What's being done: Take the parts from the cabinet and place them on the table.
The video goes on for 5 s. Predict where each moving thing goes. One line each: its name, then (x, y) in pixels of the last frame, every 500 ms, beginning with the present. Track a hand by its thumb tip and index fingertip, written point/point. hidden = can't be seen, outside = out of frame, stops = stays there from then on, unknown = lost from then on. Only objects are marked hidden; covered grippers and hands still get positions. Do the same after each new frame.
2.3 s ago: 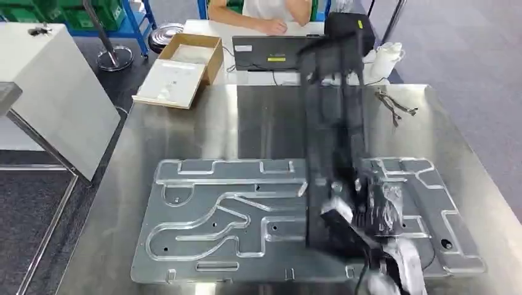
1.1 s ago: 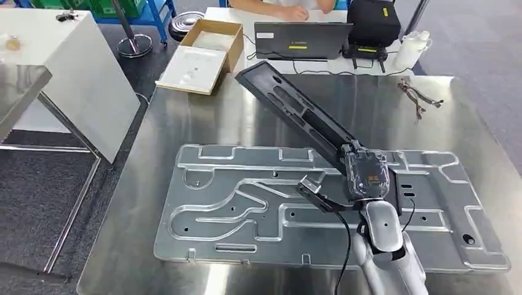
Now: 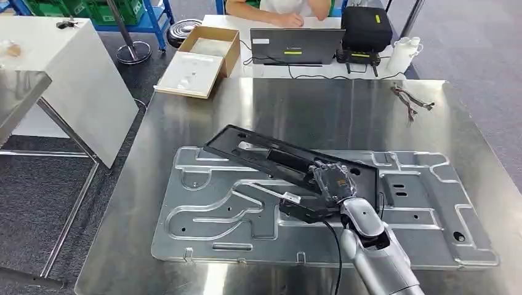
black plastic license plate holder: (294, 167) (291, 164) (281, 162) (287, 163) (279, 166) (284, 162) (277, 144) (270, 124) (267, 103) (267, 85) (258, 66)
five-fingered robot hand: (310, 181)/(311, 165) (306, 182)/(304, 158) (296, 183)/(294, 154) (301, 184)/(295, 154) (294, 197)/(284, 162) (289, 210)/(283, 165) (291, 223)/(287, 177) (318, 240)/(312, 198) (360, 258)/(351, 221) (392, 282)/(385, 256) outside

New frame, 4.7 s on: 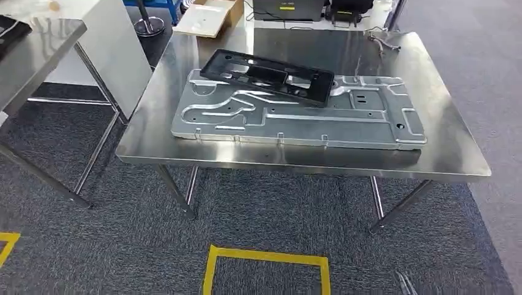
black plastic license plate holder: (268, 77) (251, 59) (266, 50) (299, 45) (345, 51) (394, 63) (443, 76) (492, 90) hidden hidden hidden

